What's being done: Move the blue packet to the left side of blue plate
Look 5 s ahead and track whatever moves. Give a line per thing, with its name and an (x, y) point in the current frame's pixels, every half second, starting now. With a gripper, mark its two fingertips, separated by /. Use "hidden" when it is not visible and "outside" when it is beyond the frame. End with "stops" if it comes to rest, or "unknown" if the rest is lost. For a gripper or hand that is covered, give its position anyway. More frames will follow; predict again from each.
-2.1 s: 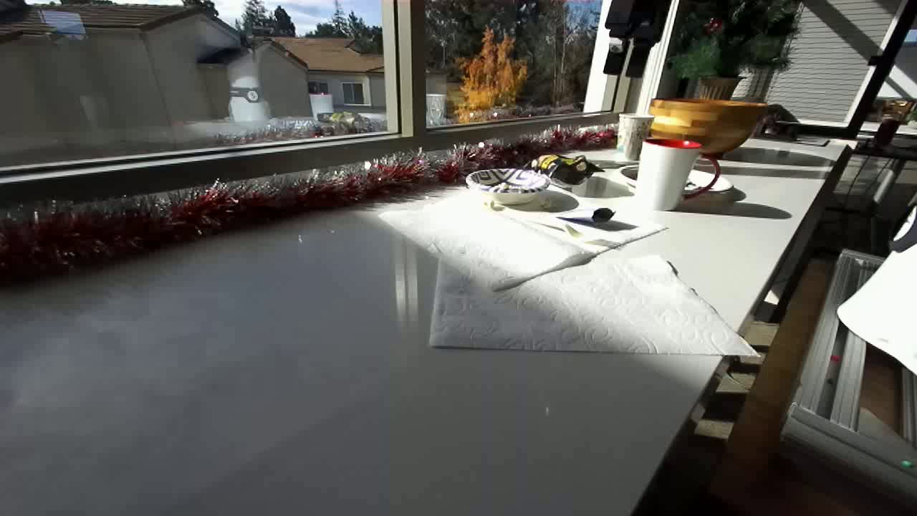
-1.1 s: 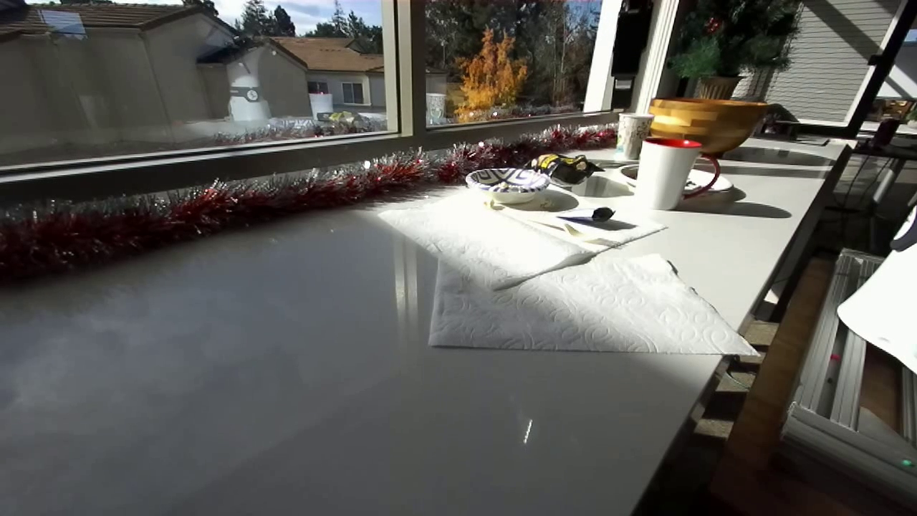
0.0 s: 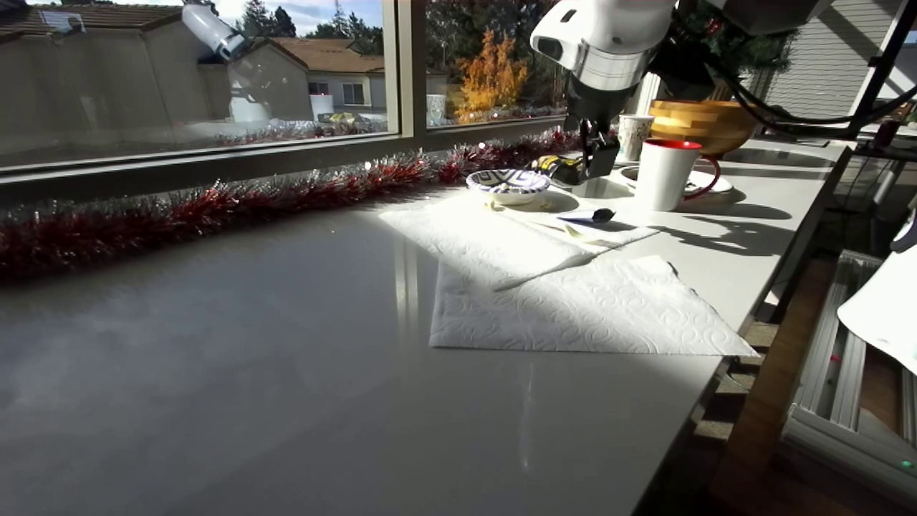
blue packet: (587, 219) (587, 219) (587, 219) (587, 219) (587, 218) (586, 216) (574, 212) (567, 207) (563, 205) (542, 202) (520, 151)
gripper: (569, 129)/(582, 174) (565, 134)/(583, 180) (564, 155)/(590, 199) (574, 178)/(603, 218) (572, 179)/(600, 216) (572, 182)/(592, 211) (569, 186)/(580, 204) (568, 191)/(572, 199) (571, 198)/(572, 199) (548, 194)/(548, 194) (530, 138)/(530, 139)

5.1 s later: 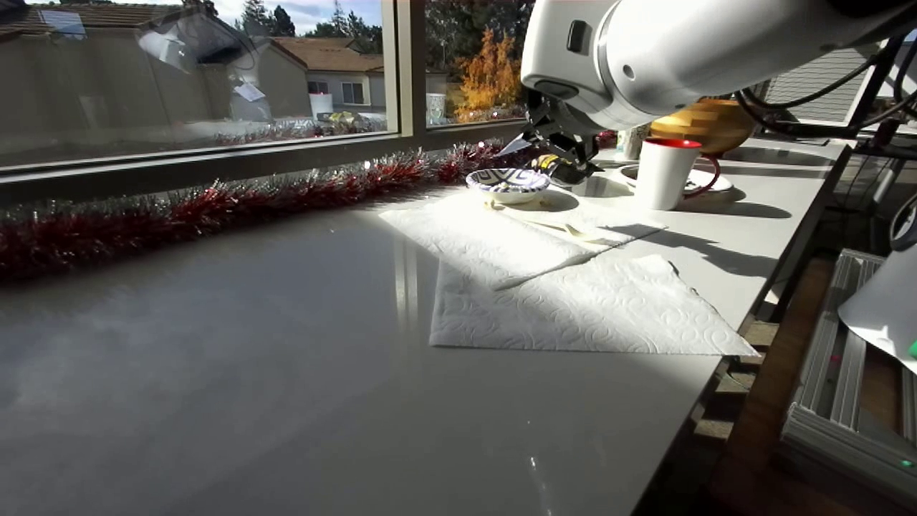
blue packet: (517, 145) (476, 135) (465, 162) (453, 165) (435, 171) (418, 191) (420, 191) (423, 195) (427, 206) stops
gripper: (525, 130)/(525, 130) (475, 122)/(475, 123) (479, 148)/(479, 149) (462, 150)/(462, 151) (445, 160)/(445, 161) (428, 183)/(429, 183) (428, 179)/(428, 180) (432, 182)/(433, 183) (432, 183)/(439, 198) (456, 174)/(478, 219) (481, 108)/(500, 166)

